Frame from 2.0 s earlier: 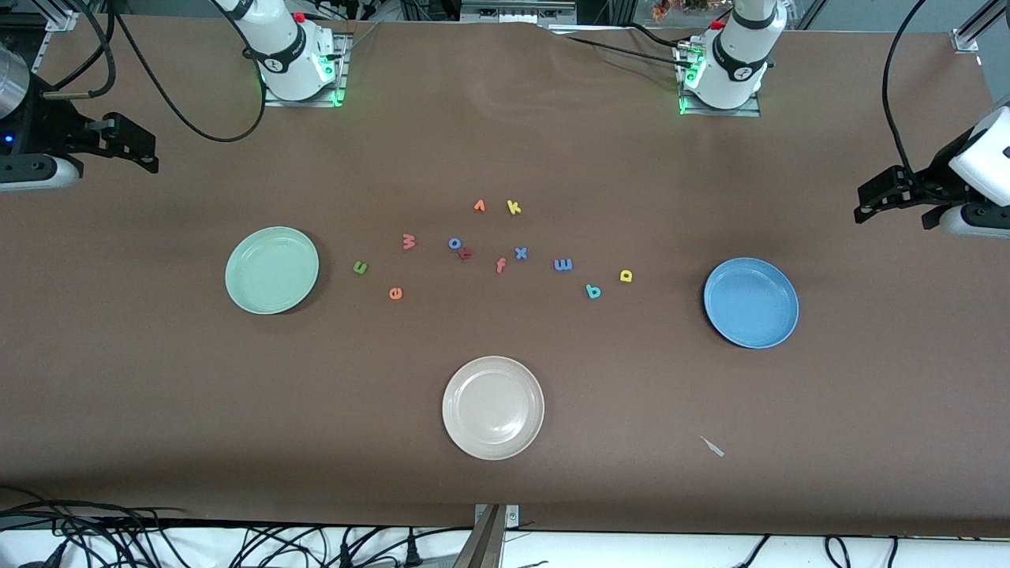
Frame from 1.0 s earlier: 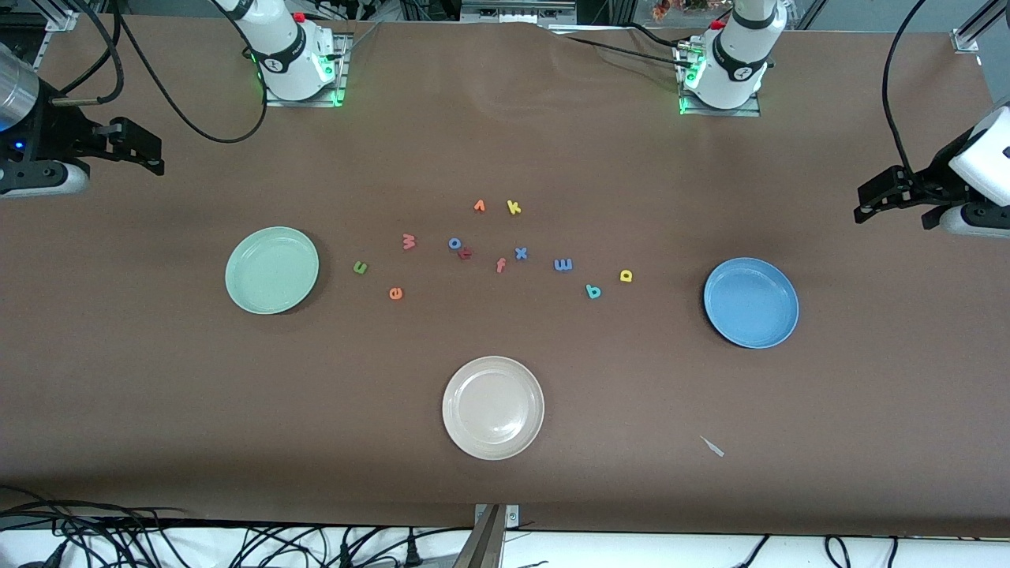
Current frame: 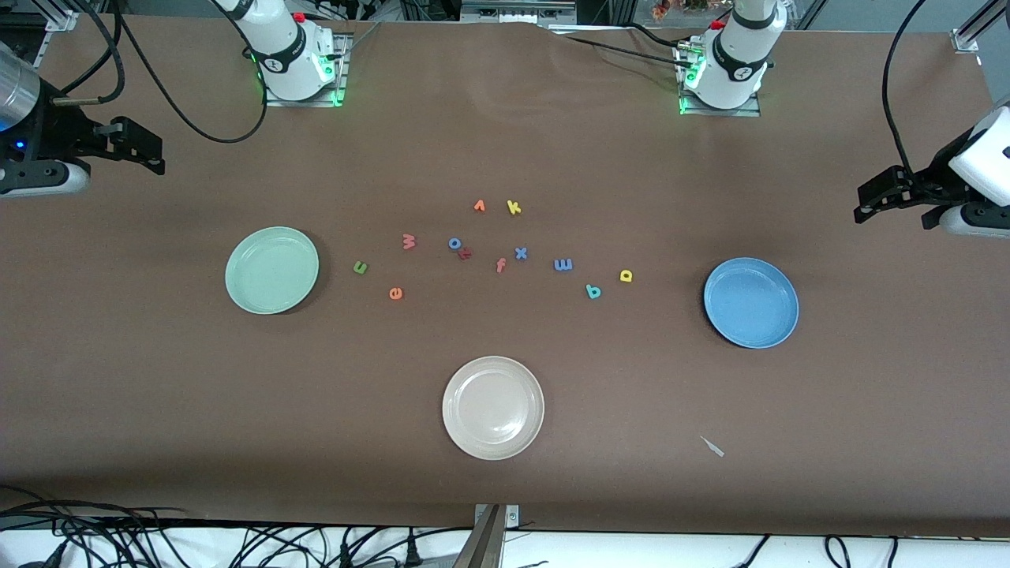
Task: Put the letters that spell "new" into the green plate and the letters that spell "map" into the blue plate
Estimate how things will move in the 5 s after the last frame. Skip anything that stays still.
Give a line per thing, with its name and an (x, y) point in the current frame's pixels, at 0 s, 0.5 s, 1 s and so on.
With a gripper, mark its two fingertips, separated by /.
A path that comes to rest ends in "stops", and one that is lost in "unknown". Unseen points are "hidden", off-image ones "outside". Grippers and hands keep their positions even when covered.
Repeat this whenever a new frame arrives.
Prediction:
robot's right gripper: (93, 174)/(160, 169) (93, 174)/(160, 169) (93, 174)/(160, 169) (93, 174)/(161, 169) (94, 175)/(161, 170) (99, 180)/(166, 175) (110, 189)/(175, 183) stops

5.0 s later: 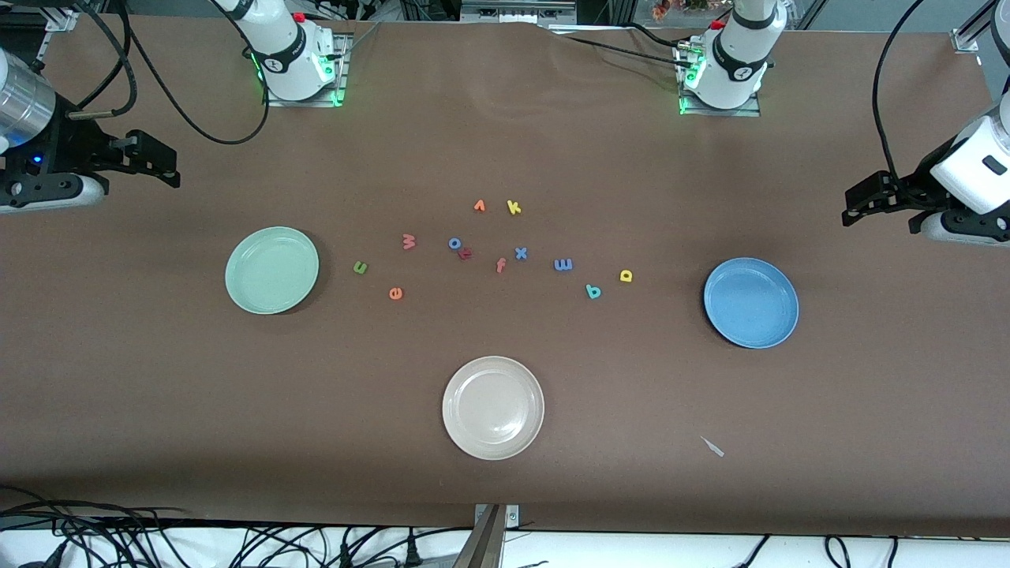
robot's left gripper: (845, 220)/(907, 226) (844, 222)/(905, 228) (806, 257)/(862, 266) (700, 260)/(749, 275) (644, 263)/(688, 276) (616, 261)/(656, 273) (608, 269)/(646, 279) (607, 272)/(641, 282) (612, 273)/(638, 280) (614, 274)/(633, 279) (620, 277)/(631, 280)
robot's right gripper: (111, 188)/(175, 182) (140, 206)/(201, 200) (209, 238)/(263, 235) (271, 254)/(321, 255) (306, 267)/(350, 270) (339, 273)/(379, 278) (341, 267)/(379, 273) (342, 264)/(378, 270) (344, 265)/(377, 271) (348, 267)/(374, 271) (352, 269)/(370, 272)

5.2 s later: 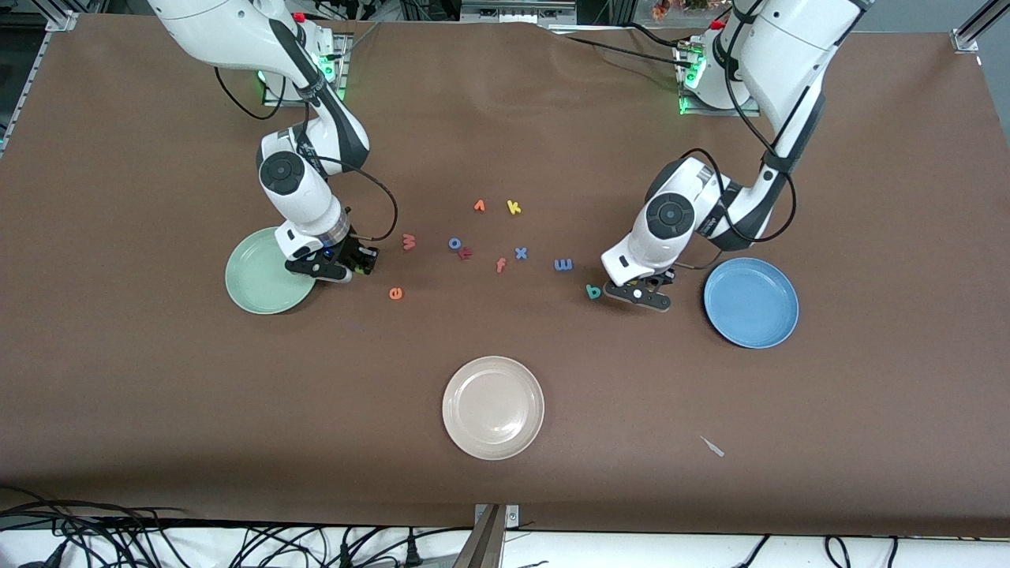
green letter n: (358, 267) hidden hidden (270, 263) (270, 265) (270, 265) (270, 265) (270, 265) (270, 265) (270, 265) hidden
robot's left gripper: (628, 278)/(640, 281) (678, 288)/(690, 293) (737, 296)/(753, 305) (704, 294)/(746, 307) (630, 287)/(672, 287) (576, 288)/(614, 277) (566, 289)/(599, 278) (573, 293)/(603, 284) (579, 293)/(601, 287) (586, 292)/(598, 289) (611, 294)/(623, 292)
robot's right gripper: (354, 269)/(368, 272) (349, 270)/(360, 271) (290, 265)/(302, 265) (256, 259)/(269, 259) (251, 258)/(277, 257) (318, 273)/(345, 275) (369, 289)/(396, 292) (384, 293)/(410, 296) (385, 296)/(407, 298) (383, 298)/(395, 299) (316, 286)/(330, 286)

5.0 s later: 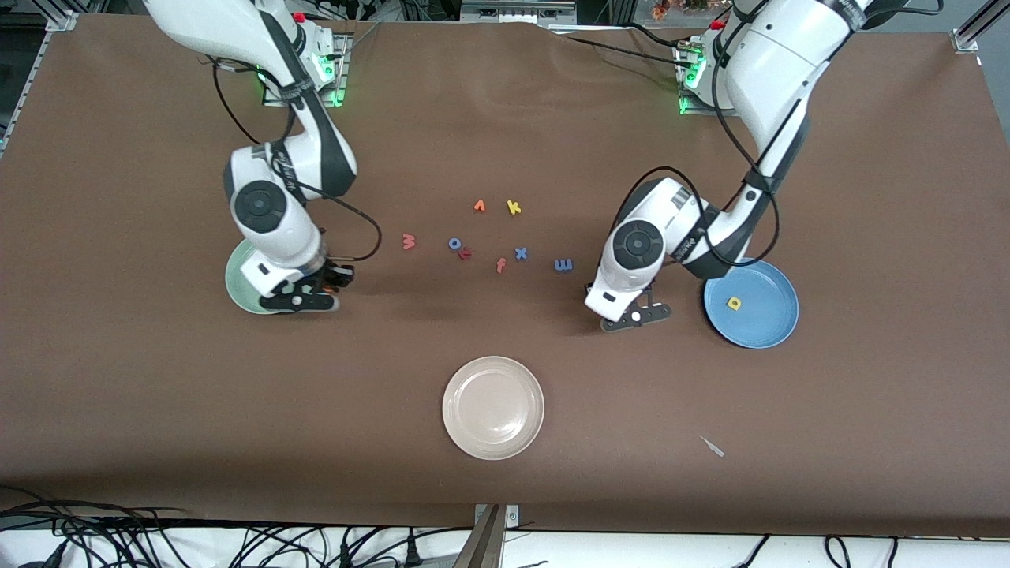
robot's left gripper: (607, 293)/(619, 290) (665, 300)/(678, 301) (729, 300)/(742, 305) (741, 296)/(764, 307) (683, 290)/(725, 301) (600, 277)/(640, 276) (551, 262)/(590, 256) (546, 260)/(582, 256) (549, 261)/(579, 258) (551, 263)/(575, 261) (554, 263)/(571, 262)
robot's right gripper: (322, 288)/(336, 289) (263, 264)/(276, 263) (263, 258)/(286, 258) (337, 245)/(361, 248) (380, 235)/(405, 242) (394, 233)/(418, 240) (392, 233)/(419, 242) (395, 236)/(421, 244) (401, 238)/(421, 244) (406, 241)/(416, 244) (358, 242)/(370, 245)

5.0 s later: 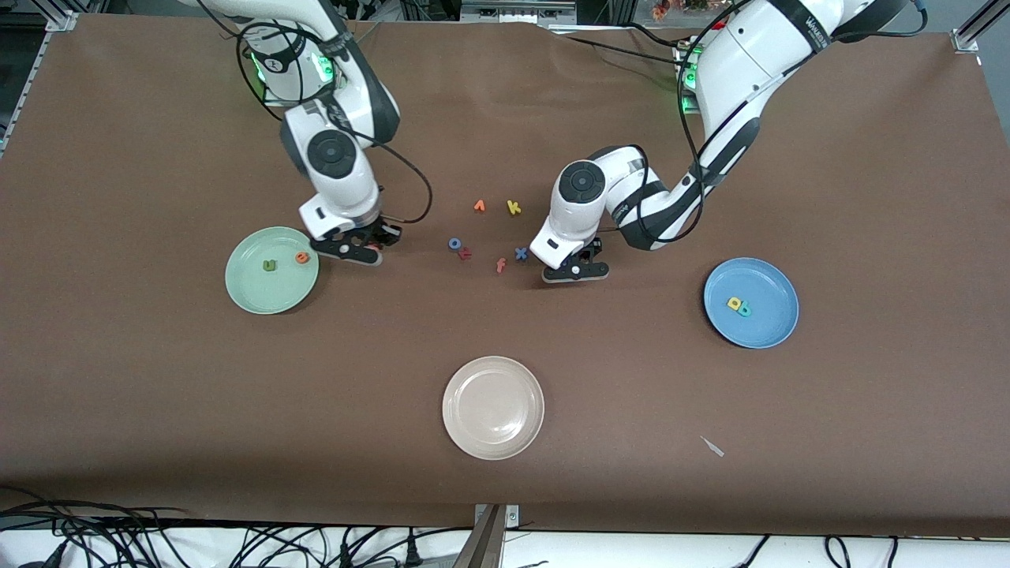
robot's left gripper: (554, 263)/(571, 262) (558, 266)/(575, 264) (611, 278)/(629, 278) (703, 288)/(721, 294) (736, 290)/(768, 304) (753, 289)/(797, 306) (770, 282)/(818, 295) (821, 247)/(874, 252) (843, 179)/(905, 187) (851, 179)/(916, 186) (847, 183)/(913, 190)
robot's right gripper: (366, 243)/(377, 246) (260, 251)/(273, 251) (263, 248)/(275, 248) (260, 246)/(283, 247) (253, 250)/(284, 250) (213, 246)/(264, 247) (167, 229)/(227, 229) (156, 230)/(216, 232) (166, 235)/(222, 235) (144, 225)/(200, 226) (124, 221)/(181, 223)

